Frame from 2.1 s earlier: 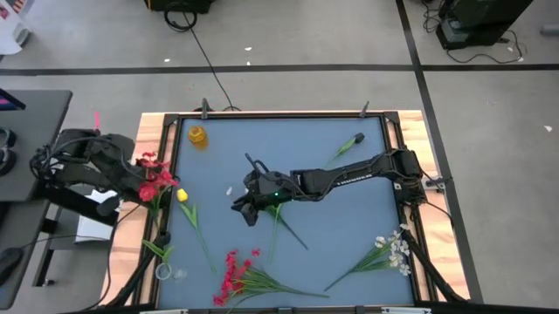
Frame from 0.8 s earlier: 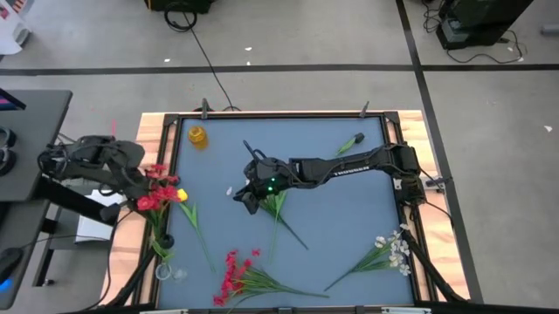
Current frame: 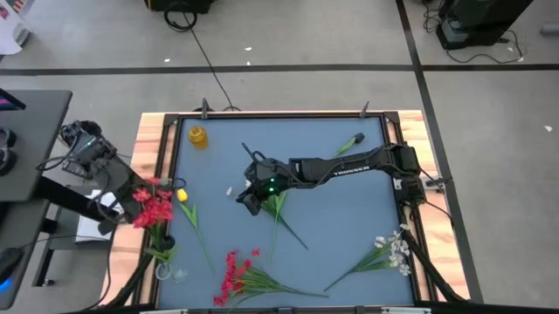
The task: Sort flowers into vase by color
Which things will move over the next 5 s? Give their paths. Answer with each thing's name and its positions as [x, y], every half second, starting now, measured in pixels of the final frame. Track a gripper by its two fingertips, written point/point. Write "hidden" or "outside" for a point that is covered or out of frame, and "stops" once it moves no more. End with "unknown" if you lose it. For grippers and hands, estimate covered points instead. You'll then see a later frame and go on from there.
small red flower bunch: [155, 214] [162, 223] [161, 229] [159, 233] [164, 242] [159, 251] stops
robot's left gripper: [158, 237]/[157, 238] [163, 245]/[162, 246] [165, 243]/[159, 249] [156, 246]/[148, 252] [159, 242]/[150, 252] [158, 216]/[154, 228] [169, 205]/[167, 216] [181, 161]/[182, 172] [200, 174]/[203, 186] [231, 179]/[236, 192] [248, 194]/[254, 206]
robot's right gripper: [237, 202]/[239, 198] [237, 202]/[239, 198] [236, 203]/[240, 197] [236, 205]/[240, 199] [236, 206]/[240, 200] [256, 199]/[263, 194] [267, 196]/[275, 192] [263, 205]/[270, 196] [261, 204]/[268, 194] [269, 244]/[269, 231] [275, 272]/[273, 257]

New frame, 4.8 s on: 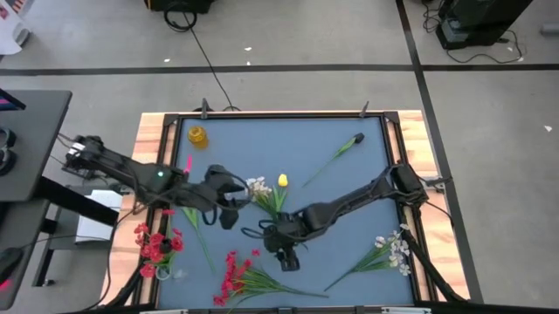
large red flower bunch: [252, 281] [252, 281] [252, 281] [251, 281] [245, 267] [244, 233] [246, 202] [241, 182] [236, 164] [225, 159] [211, 165]
robot's left gripper: [244, 189]/[249, 201] [250, 202]/[254, 215] [249, 216]/[252, 230] [251, 217]/[254, 231] [250, 216]/[253, 231] [243, 206]/[246, 220] [238, 203]/[241, 216] [232, 192]/[233, 206] [217, 180]/[220, 193] [216, 183]/[219, 195] [221, 176]/[223, 190]
robot's right gripper: [276, 260]/[274, 245] [275, 284]/[275, 268] [271, 286]/[271, 271] [276, 293]/[276, 280] [271, 284]/[271, 283] [260, 255]/[260, 255] [257, 228]/[257, 228] [229, 214]/[229, 213] [227, 189]/[228, 188] [230, 185]/[231, 185] [220, 197]/[220, 196]

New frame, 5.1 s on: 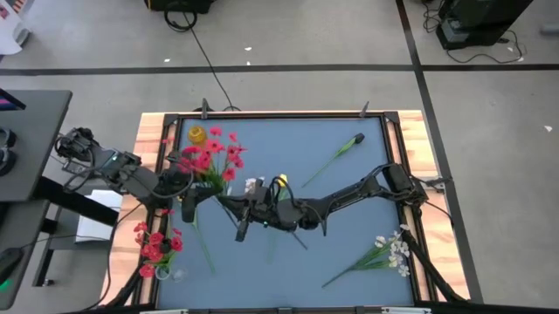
small red flower bunch: [157, 247] [157, 247] [157, 247] [156, 247] [153, 249] [149, 252] [148, 254] [148, 256] stops
large red flower bunch: [211, 167] [206, 178] [193, 198] [162, 213] [120, 206] [88, 214] [69, 225] [38, 220] [75, 256] [96, 267] [105, 271]
robot's left gripper: [221, 177]/[223, 188] [220, 187]/[220, 188] [201, 212]/[201, 213] [172, 220]/[172, 220] [136, 214]/[135, 214] [105, 229]/[104, 229] [95, 237]/[94, 237] [56, 241]/[55, 241] [98, 266]/[97, 266] [117, 273]/[116, 273] [121, 280]/[119, 280]
robot's right gripper: [219, 199]/[219, 198] [219, 202]/[220, 199] [222, 217]/[226, 210] [220, 211]/[224, 206] [221, 198]/[225, 195] [224, 205]/[229, 203] [226, 216]/[230, 214] [227, 226]/[231, 223] [228, 231]/[232, 228] [233, 242]/[237, 239] [233, 242]/[237, 239]

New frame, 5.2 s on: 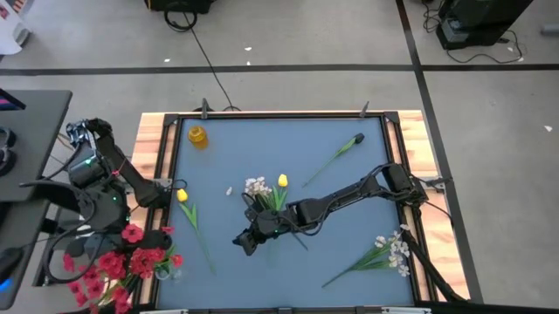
robot's left gripper: [123, 280]/[121, 281] [129, 278]/[119, 280] [131, 267]/[114, 273] [130, 266]/[114, 273] [125, 260]/[100, 271] [116, 255]/[96, 265] [112, 252]/[95, 261] [140, 208]/[129, 217] [169, 194]/[163, 204] [216, 185]/[216, 194] [228, 174]/[232, 180]
robot's right gripper: [233, 243]/[237, 240] [234, 249]/[239, 246] [234, 250]/[239, 246] [234, 249]/[239, 244] [234, 249]/[241, 244] [235, 251]/[242, 245] [235, 252]/[242, 246] [239, 222]/[247, 218] [271, 195]/[282, 192] [319, 162]/[330, 160] [329, 158]/[339, 158]

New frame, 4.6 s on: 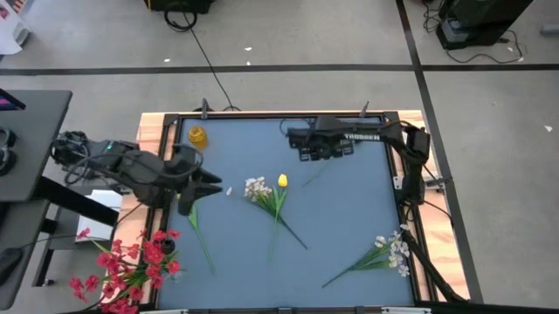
black tulip: [342, 151] [342, 151] [341, 151] [334, 150] [318, 152] [287, 159] [262, 166] [256, 169] [253, 169] [241, 180] [205, 191]
robot's left gripper: [221, 181]/[222, 189] [229, 174]/[233, 180] [230, 172]/[234, 178] [230, 173]/[234, 179] [227, 176]/[229, 183] [230, 183]/[230, 190] [238, 174]/[237, 183] [252, 172]/[251, 181] [260, 171]/[259, 177] [250, 184]/[250, 185] [210, 208]/[209, 210]
robot's right gripper: [322, 157]/[333, 156] [328, 158]/[338, 159] [329, 156]/[336, 158] [328, 158]/[329, 159] [316, 167]/[316, 168] [286, 179]/[287, 179] [264, 184]/[265, 184] [259, 182]/[259, 182] [259, 183]/[259, 183] [259, 186]/[261, 180] [270, 194]/[275, 189]

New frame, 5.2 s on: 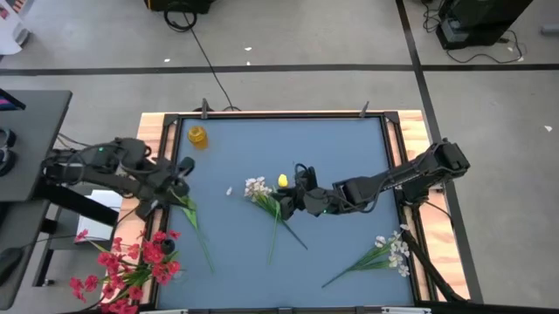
black tulip: [187, 194] [155, 199] [140, 208] [138, 214] [141, 217] [144, 220] [145, 222] [141, 222] [136, 224] [132, 228] [135, 235]
robot's left gripper: [194, 207]/[193, 209] [160, 214]/[159, 215] [132, 226]/[131, 227] [133, 230]/[132, 231] [142, 233]/[141, 233] [146, 233]/[143, 234] [149, 233]/[141, 236] [144, 232]/[130, 236] [142, 227]/[127, 232] [122, 241]/[108, 241] [136, 251]/[115, 252]
robot's right gripper: [272, 195]/[277, 192] [275, 194]/[281, 192] [276, 195]/[281, 193] [276, 197]/[281, 196] [276, 202]/[281, 200] [276, 204]/[281, 203] [276, 205]/[281, 203] [276, 208]/[281, 206] [276, 211]/[281, 208] [278, 217]/[284, 213] [281, 219]/[286, 215]

